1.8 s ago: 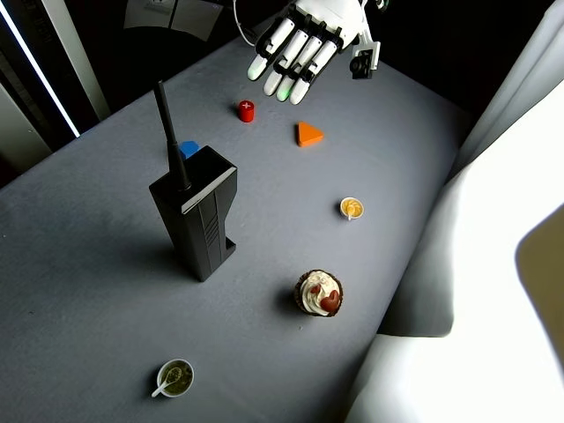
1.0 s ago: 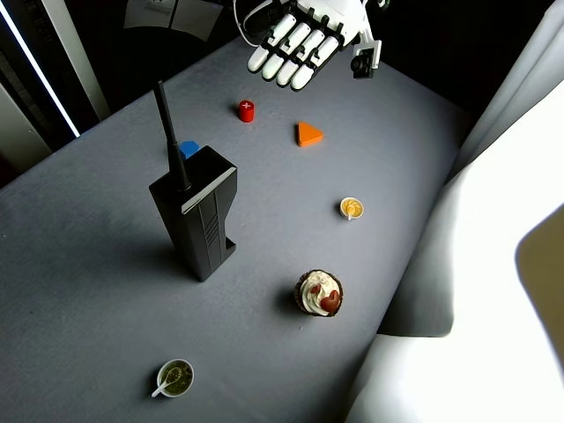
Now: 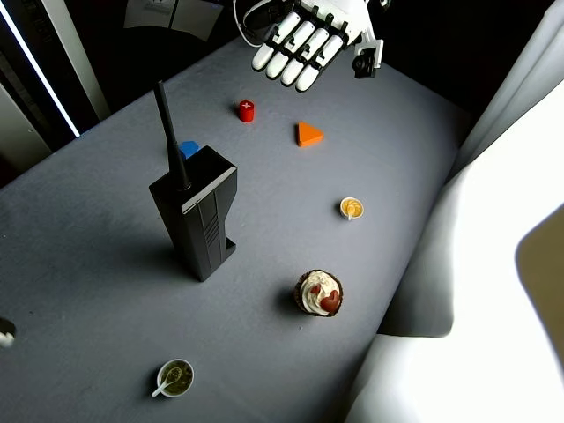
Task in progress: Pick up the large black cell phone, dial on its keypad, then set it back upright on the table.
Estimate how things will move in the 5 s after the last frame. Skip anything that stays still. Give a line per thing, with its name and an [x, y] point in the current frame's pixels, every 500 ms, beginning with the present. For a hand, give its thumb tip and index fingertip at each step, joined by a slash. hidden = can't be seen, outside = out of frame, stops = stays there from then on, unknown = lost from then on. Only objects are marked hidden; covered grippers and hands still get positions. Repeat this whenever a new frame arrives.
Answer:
left robot hand: [0, 220]/[12, 330] [20, 193]/[100, 308] [69, 173]/[149, 293] [118, 159]/[183, 284] [133, 162]/[195, 286] [152, 154]/[217, 272] [171, 147]/[239, 258] [180, 137]/[252, 245] [178, 163]/[241, 243] [177, 177]/[235, 242] [178, 177]/[236, 238]

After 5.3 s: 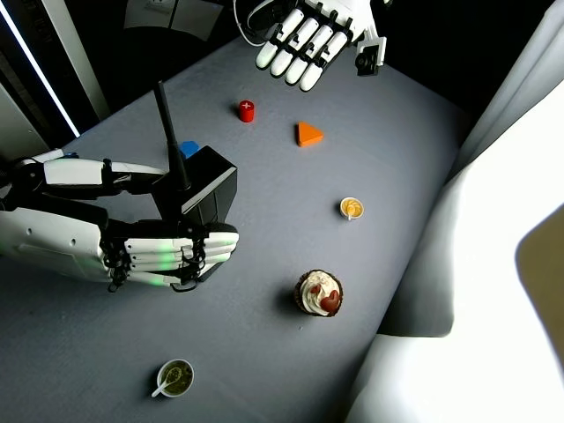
large black cell phone: [196, 207] [190, 193] [191, 183] [189, 169] [179, 149] [180, 151] [179, 146] stops
left robot hand: [179, 177]/[237, 234] [179, 160]/[229, 192] [177, 151]/[231, 175] [173, 137]/[229, 152] [159, 110]/[220, 113] [160, 112]/[223, 112] [159, 108]/[221, 106] stops
right robot hand: [295, 53]/[260, 67] [295, 53]/[261, 66] [304, 57]/[274, 73] [302, 65]/[275, 84] [274, 90]/[245, 114] [297, 114]/[266, 144] [284, 133]/[255, 167] [263, 138]/[225, 173] [266, 132]/[231, 165] [270, 114]/[236, 135] [250, 115]/[208, 122]

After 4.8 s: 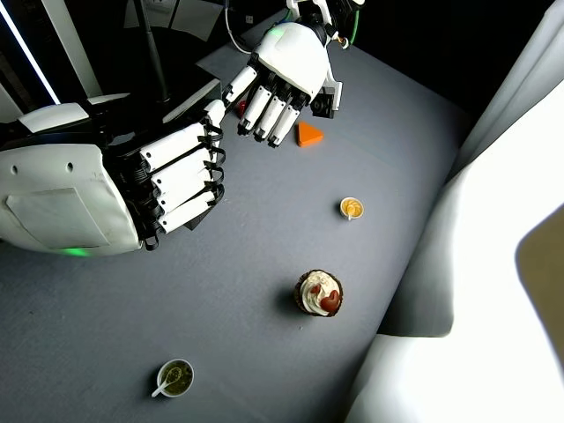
large black cell phone: [177, 142] [176, 152] [183, 165] [183, 180] [185, 195] [187, 204] [184, 205] [177, 202] [173, 198] stops
left robot hand: [159, 104]/[219, 103] [159, 112]/[219, 111] [164, 126]/[224, 123] [165, 145]/[221, 145] [167, 162]/[222, 164] [169, 173]/[223, 177] [166, 177]/[218, 182] [159, 176]/[209, 178] [154, 172]/[204, 172] [152, 170]/[202, 170] [145, 167]/[211, 179]
right robot hand: [256, 108]/[212, 116] [241, 127]/[202, 131] [282, 106]/[249, 126] [258, 62]/[261, 117] [260, 22]/[287, 110] [273, 3]/[308, 108] [267, 7]/[300, 112] [263, 8]/[294, 113] stops

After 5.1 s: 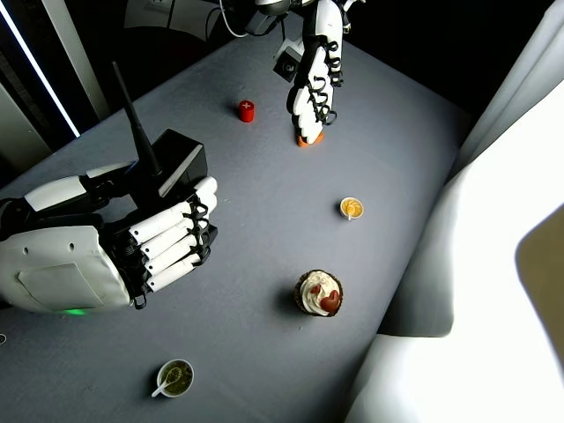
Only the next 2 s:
left robot hand: [144, 167]/[212, 181] [132, 153]/[219, 188] [60, 116]/[199, 220] [4, 171]/[95, 290] [0, 229]/[11, 350]

